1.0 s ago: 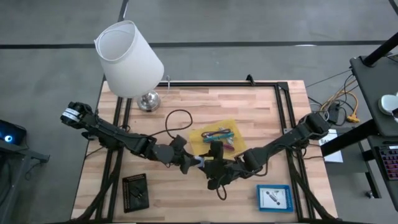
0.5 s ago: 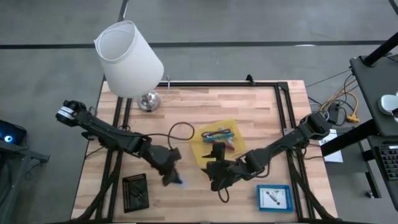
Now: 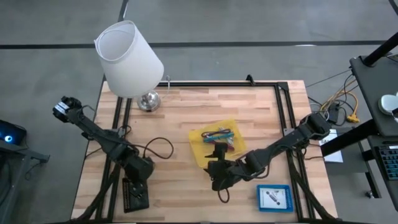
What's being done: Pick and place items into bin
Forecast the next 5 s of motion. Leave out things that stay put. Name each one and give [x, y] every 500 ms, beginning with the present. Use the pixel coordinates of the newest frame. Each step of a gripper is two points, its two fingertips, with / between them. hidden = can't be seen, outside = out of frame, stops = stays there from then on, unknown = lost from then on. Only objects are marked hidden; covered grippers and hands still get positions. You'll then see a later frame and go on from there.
robot's left gripper: [138, 186]/[139, 190] [135, 181]/[138, 189] [156, 165]/[157, 172] [184, 138]/[184, 138] [160, 114]/[160, 114] [146, 121]/[146, 121] [148, 122]/[148, 122] [148, 121]/[148, 121] [149, 121]/[149, 121] [150, 124]/[150, 124] [155, 132]/[155, 132]
robot's right gripper: [204, 168]/[205, 157] [204, 167]/[205, 157] [206, 166]/[207, 156] [205, 160]/[208, 151] [215, 151]/[219, 142] [214, 151]/[218, 143] [196, 155]/[195, 151] [213, 115]/[213, 115] [244, 129]/[244, 129] [250, 130]/[250, 130] [250, 128]/[250, 128]

